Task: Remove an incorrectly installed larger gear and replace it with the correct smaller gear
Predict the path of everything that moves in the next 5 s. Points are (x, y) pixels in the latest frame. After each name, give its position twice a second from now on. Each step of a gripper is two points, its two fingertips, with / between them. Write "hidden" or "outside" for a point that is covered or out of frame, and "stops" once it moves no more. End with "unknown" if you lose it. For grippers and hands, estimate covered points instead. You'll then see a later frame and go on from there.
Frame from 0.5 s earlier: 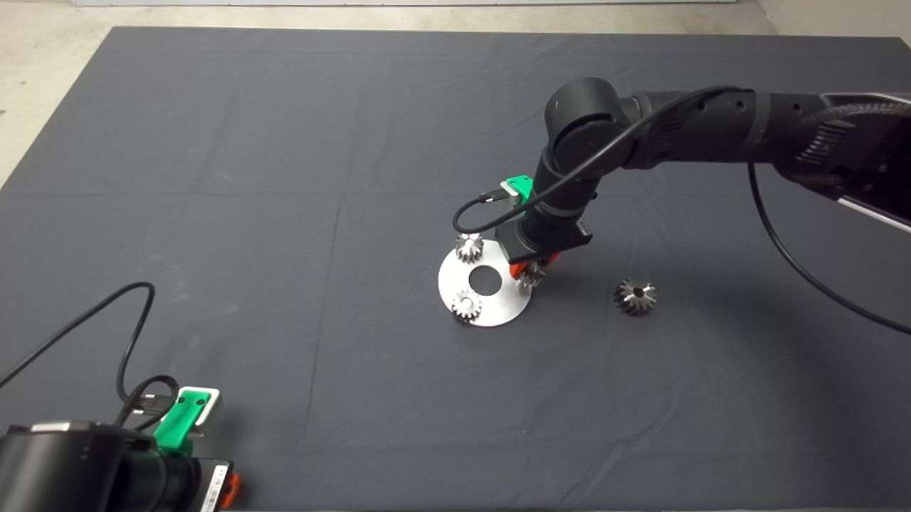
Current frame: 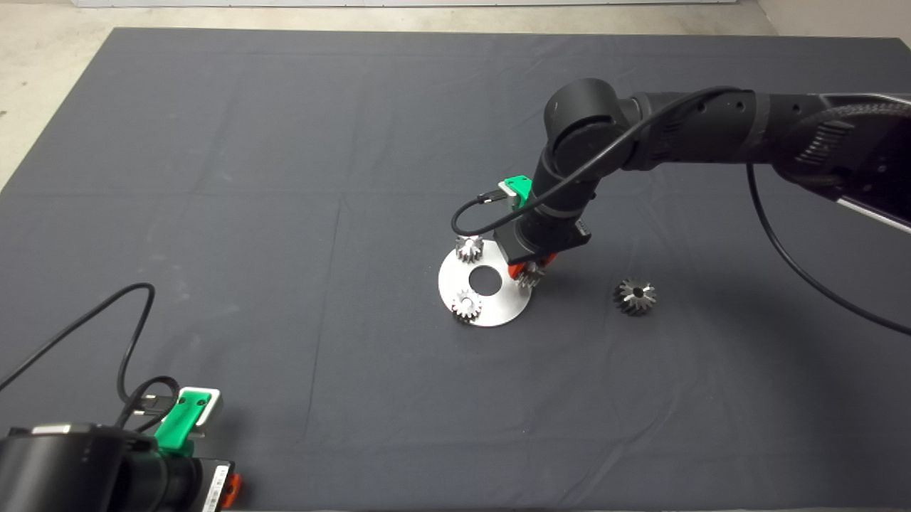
right gripper: (517, 279)/(547, 267) (516, 280)/(545, 268) (515, 281)/(543, 270) (514, 282)/(542, 270) (514, 282)/(542, 270) (513, 278)/(542, 267) (512, 268)/(541, 257) (511, 261)/(541, 249) (512, 262)/(542, 251) (513, 265)/(545, 255) (506, 270)/(537, 262)
left gripper: (232, 498)/(226, 509) (238, 497)/(233, 509) (245, 496)/(239, 509) (250, 495)/(244, 509) stops

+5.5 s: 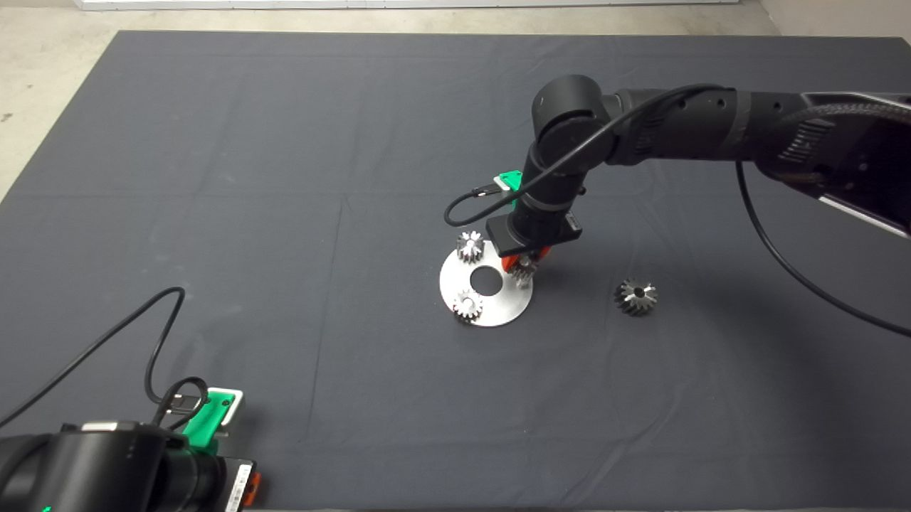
small silver gear: (524, 267) (524, 270) (525, 273) (527, 277) (530, 281) (531, 284) (528, 290) (522, 296) stops
right gripper: (508, 270)/(539, 260) (509, 273)/(540, 263) (511, 276)/(541, 266) (513, 279)/(543, 269) (516, 282)/(547, 272) (517, 286)/(547, 275) (514, 292)/(543, 281) (508, 297)/(538, 286) (507, 298)/(537, 287) (505, 300)/(538, 287) (498, 297)/(543, 279)

